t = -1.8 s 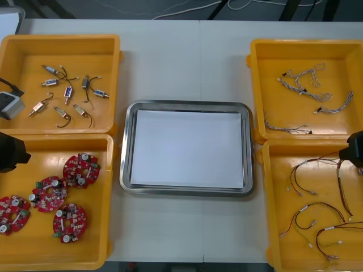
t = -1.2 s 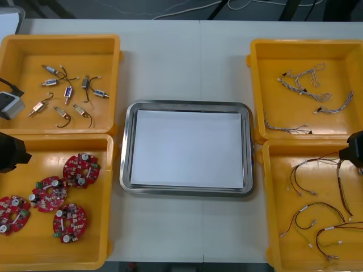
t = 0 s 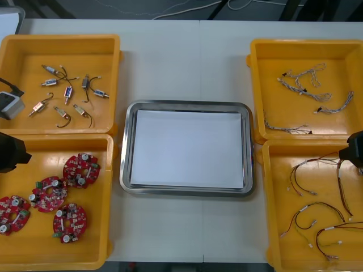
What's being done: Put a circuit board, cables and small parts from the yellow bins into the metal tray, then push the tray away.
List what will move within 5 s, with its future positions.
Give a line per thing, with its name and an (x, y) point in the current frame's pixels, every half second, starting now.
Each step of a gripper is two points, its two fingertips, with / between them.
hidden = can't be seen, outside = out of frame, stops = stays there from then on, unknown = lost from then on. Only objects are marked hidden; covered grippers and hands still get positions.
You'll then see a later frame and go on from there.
robot's left gripper: (28, 159)/(8, 151) (28, 159)/(8, 151) (28, 159)/(8, 151) (28, 159)/(8, 151) (28, 159)/(8, 151) (30, 165)/(10, 157) (29, 163)/(10, 155) (15, 164)/outside (22, 177)/(1, 178) (33, 179)/(13, 180) (38, 183)/(19, 185)
robot's right gripper: (341, 156)/outside (341, 156)/outside (341, 156)/outside (341, 156)/outside (341, 156)/outside (342, 165)/outside (354, 177)/outside (355, 185)/outside (348, 193)/(362, 214) (342, 203)/(352, 224) (336, 206)/(344, 227)

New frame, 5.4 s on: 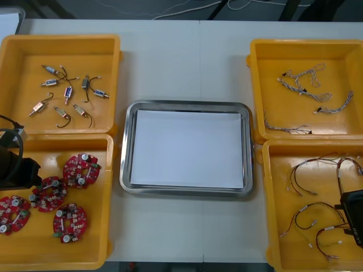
red round circuit board: (49, 194) (49, 194) (49, 194) (49, 194) (49, 194) (46, 196) (44, 198) (42, 197) (40, 183) (47, 162) (75, 149)
red, black and yellow wire harness: (339, 235) (339, 235) (339, 235) (339, 235) (339, 235) (338, 233) (339, 231) (346, 225) (350, 207) (353, 190) (358, 176)
robot's left gripper: (39, 183)/(20, 184) (42, 179)/(23, 180) (43, 180)/(25, 182) (43, 181)/(25, 183) (46, 184)/(28, 186) (40, 190)/(33, 191) (37, 189)/(36, 189) (32, 193)/(31, 193) (30, 178)/(29, 179) (36, 150)/(35, 150) (66, 139)/(65, 139)
robot's right gripper: (337, 209)/(344, 230) (328, 210)/(335, 230) (326, 212)/(333, 232) (322, 216)/(329, 236) (320, 215)/(326, 235) (323, 223)/(324, 226) (324, 224)/(325, 225) (337, 222)/(337, 223) (344, 205)/(345, 206) (348, 185)/(349, 186) (353, 183)/(353, 183)

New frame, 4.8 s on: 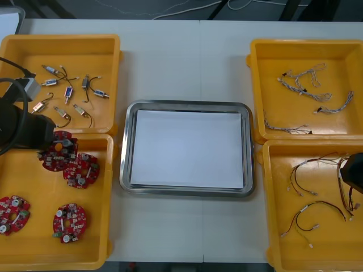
red round circuit board: (58, 151) (101, 146) (117, 153) (133, 160) (143, 162) (149, 163) (155, 164) (156, 163) stops
red, black and yellow wire harness: (356, 184) (361, 164) (352, 159) (344, 154) (339, 151) (335, 151) (331, 152) (330, 152) (330, 152) (330, 152) (316, 159)
robot's left gripper: (49, 141)/(48, 141) (92, 138)/(90, 138) (112, 143)/(110, 143) (125, 151)/(124, 151) (142, 148)/(141, 148) (146, 155)/(144, 155) (149, 155)/(148, 155) (148, 154)/(147, 154) (151, 153)/(142, 153) (155, 153)/(137, 152) (152, 145)/(131, 145)
robot's right gripper: (351, 184)/(352, 184) (361, 180)/(362, 180) (360, 173)/(361, 173) (344, 169)/(344, 168) (339, 162)/(340, 162) (330, 161)/(330, 161) (329, 161)/(330, 161) (329, 161)/(329, 161) (329, 161)/(329, 161) (329, 161)/(329, 161) (319, 169)/(319, 169)

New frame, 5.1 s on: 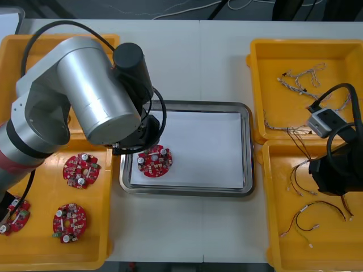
red, black and yellow wire harness: (313, 161) (272, 162) (244, 161) (225, 161) (219, 165) (217, 168) stops
robot's left gripper: (148, 141)/(127, 141) (122, 109)/(100, 112) (79, 90)/(57, 91) (44, 99)/(21, 101) (32, 93)/(9, 94) (22, 89)/outside (21, 96)/outside (40, 105)/(22, 99) (40, 102)/(24, 96) (44, 104)/(29, 97) (48, 107)/(34, 98)
robot's right gripper: (312, 172)/(312, 172) (274, 170)/(274, 170) (250, 170)/(250, 170) (230, 166)/(230, 166) (225, 172)/(225, 172) (223, 179)/(224, 171) (220, 182)/(222, 164) (235, 171)/(240, 153) (258, 138)/(267, 122) (285, 120)/(302, 112) (330, 114)/(352, 114)

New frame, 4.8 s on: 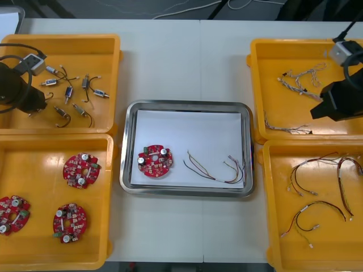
small metal solenoid: (40, 106) (40, 106) (40, 106) (39, 105) (38, 104) (36, 101) (34, 100) (39, 100) (58, 103) (88, 112) (117, 119)
robot's left gripper: (45, 106)/(31, 98) (50, 107)/(36, 99) (49, 108)/(35, 100) (45, 109)/(33, 103) (42, 108)/(38, 106) (41, 107)/(37, 105) (40, 102)/(36, 99) (43, 101)/(38, 99) (61, 97)/(56, 96) (93, 112)/(87, 111) (122, 118)/(117, 118)
robot's right gripper: (313, 116)/(333, 114) (342, 114)/outside (335, 120)/(357, 121) (326, 122)/(346, 121) (308, 106)/(327, 104) (315, 102)/(329, 95) (312, 94)/(325, 85) (315, 93)/(327, 82) (316, 96)/(328, 85) (305, 101)/(316, 90) (302, 105)/(313, 95)

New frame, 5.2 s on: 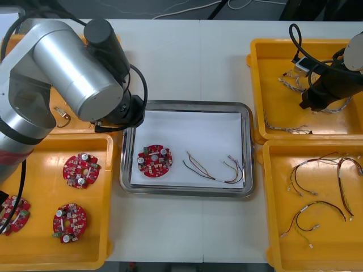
small metal solenoid: (128, 121) (136, 122) (142, 125) (144, 125) (146, 123) hidden hidden hidden hidden (147, 122) (147, 122)
twisted grey-white cable: (305, 92) (305, 92) (304, 92) (304, 94) (314, 89) (329, 80) (340, 74) (332, 69) (309, 79) (275, 105) (247, 118)
robot's left gripper: (129, 120)/(123, 120) (138, 123)/(133, 123) (145, 128)/(140, 127) (146, 125)/(142, 124) (151, 122)/(146, 122) (150, 123)/(146, 122) (150, 121)/(145, 121) (155, 121)/(141, 121) (156, 123)/(138, 122) (151, 117)/(132, 118) (119, 99)/(99, 102)
robot's right gripper: (301, 106)/(312, 96) (298, 106)/(309, 96) (298, 105)/(305, 99) (302, 102)/(302, 102) (314, 94)/(314, 94) (331, 87)/(332, 87) (349, 84)/(349, 84) (345, 68)/(345, 67) (319, 84)/(319, 83) (276, 110)/(276, 110) (241, 126)/(241, 126)

